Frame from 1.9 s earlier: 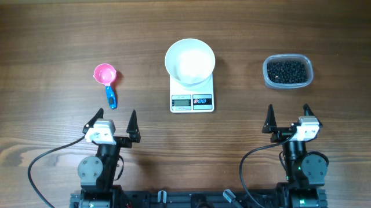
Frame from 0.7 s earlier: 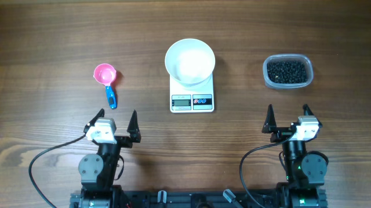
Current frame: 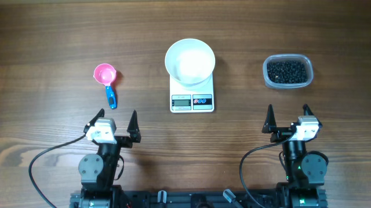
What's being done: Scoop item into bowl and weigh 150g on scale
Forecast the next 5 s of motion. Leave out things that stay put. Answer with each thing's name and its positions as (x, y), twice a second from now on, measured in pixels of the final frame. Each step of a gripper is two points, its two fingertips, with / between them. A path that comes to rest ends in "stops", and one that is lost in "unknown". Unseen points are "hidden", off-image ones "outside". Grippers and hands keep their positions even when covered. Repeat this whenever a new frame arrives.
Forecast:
pink scoop with blue handle: (107, 81) (107, 81) (107, 81) (107, 81) (107, 81) (107, 81) (107, 81) (107, 81) (110, 78) (108, 56) (128, 52)
robot's left gripper: (104, 110)/(134, 112) (104, 110)/(134, 112) (105, 110)/(135, 112) (92, 101)/(124, 100) (90, 71)/(121, 65) (87, 67)/(110, 58) (87, 76)/(103, 67) (95, 79)/(105, 74) (102, 76)/(102, 76) (99, 53)/(99, 53) (133, 47)/(133, 47)

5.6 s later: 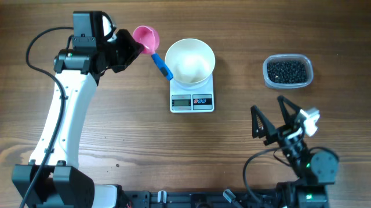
pink scoop with blue handle: (151, 47) (149, 40) (153, 39) (165, 41) (169, 42) (172, 42) (192, 36) (250, 27) (274, 35) (275, 37) (275, 39)
robot's left gripper: (142, 47)/(143, 47) (142, 46)/(142, 46) (143, 46)/(143, 46) (161, 52)/(161, 52) (162, 52)/(162, 52) (162, 55)/(163, 50) (159, 59)/(164, 35) (178, 52)/(180, 51) (196, 100)/(196, 100) (201, 106)/(201, 106) (198, 102)/(198, 102)
robot's right gripper: (254, 105)/(278, 95) (239, 52)/(256, 52) (204, 36)/(219, 40) (177, 51)/(188, 52) (179, 48)/(185, 49) (182, 49)/(184, 49) (199, 39)/(200, 39) (273, 32)/(273, 33) (282, 42)/(283, 42) (282, 43)/(283, 43) (282, 45)/(283, 45)

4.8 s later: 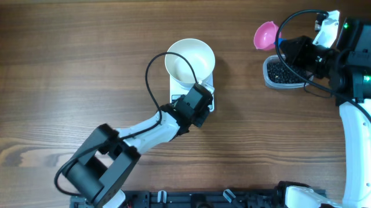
robot's left gripper: (199, 106)/(199, 106) (199, 99)/(199, 99) (198, 100)/(198, 100) (197, 100)/(197, 100) (198, 101)/(198, 101) (197, 101)/(197, 101) (197, 99)/(197, 99) (177, 105)/(177, 105) (160, 104)/(169, 108) (158, 103)/(171, 110) (152, 98)/(176, 114)

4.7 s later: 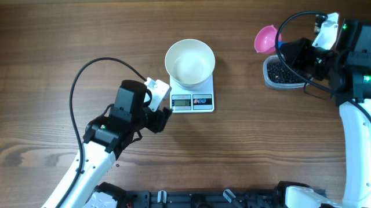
robot's left gripper: (156, 101)/(172, 111) (151, 99)/(176, 115) (150, 99)/(174, 117) (151, 99)/(174, 117) (151, 99)/(174, 117) (151, 96)/(175, 114) stops

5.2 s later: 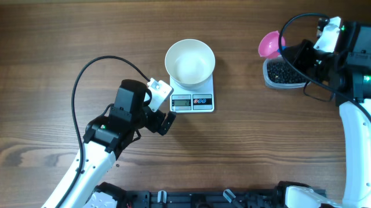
pink scoop with blue handle: (278, 47) (277, 51) (275, 61) (291, 68) (307, 75) (310, 73) (311, 72) (314, 71) stops
robot's right gripper: (285, 52)/(286, 52) (285, 54)/(285, 55) (283, 64)/(283, 65) (295, 69)/(296, 69) (312, 76)/(313, 76) (316, 73)/(317, 74) (316, 74)/(316, 74) (316, 76)/(317, 76) (320, 71)/(321, 71) stops

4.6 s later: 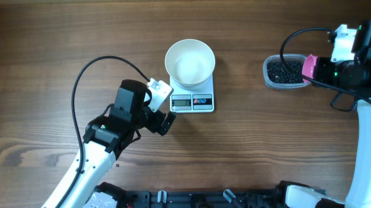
pink scoop with blue handle: (315, 69) (314, 70) (312, 70) (311, 69) (309, 71) (308, 69) (307, 68) (306, 68) (307, 69) (310, 68) (302, 70)
robot's right gripper: (320, 71)/(321, 71) (319, 72)/(320, 72) (318, 73)/(319, 73) (318, 70)/(319, 70) (313, 75)/(314, 75) (314, 70)/(315, 70) (315, 67)/(316, 67) (311, 68)/(312, 68) (312, 67)/(313, 66) (313, 66)/(314, 66) (307, 67)/(307, 67)

